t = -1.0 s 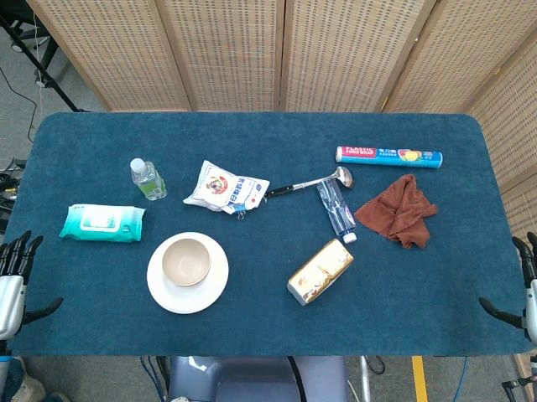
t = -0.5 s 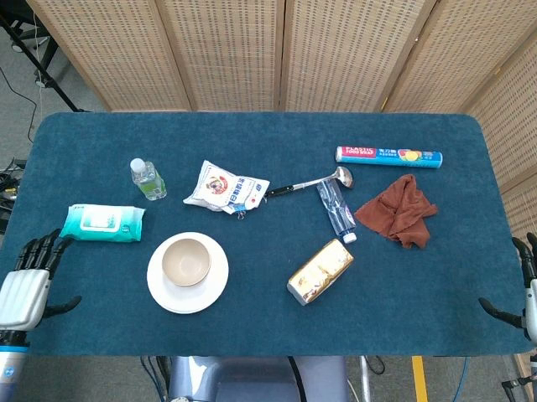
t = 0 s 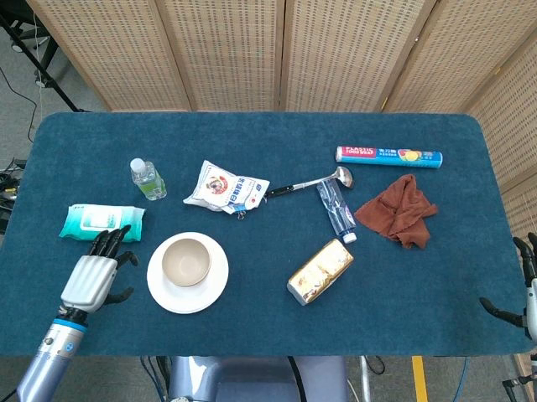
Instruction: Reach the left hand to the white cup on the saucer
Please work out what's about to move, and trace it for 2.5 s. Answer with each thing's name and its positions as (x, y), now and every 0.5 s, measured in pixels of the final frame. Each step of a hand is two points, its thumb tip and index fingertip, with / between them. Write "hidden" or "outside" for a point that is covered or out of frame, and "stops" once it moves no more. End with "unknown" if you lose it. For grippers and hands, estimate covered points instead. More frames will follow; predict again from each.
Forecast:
beige bowl-shaped cup: (186, 261) (186, 261) (186, 261) (187, 260) (187, 256) (182, 249)
left robot hand: (133, 289)/(136, 264) (157, 286)/(160, 271) (166, 283)/(168, 270) (171, 281)/(175, 271) (172, 277)/(174, 271) (166, 271)/(168, 266)

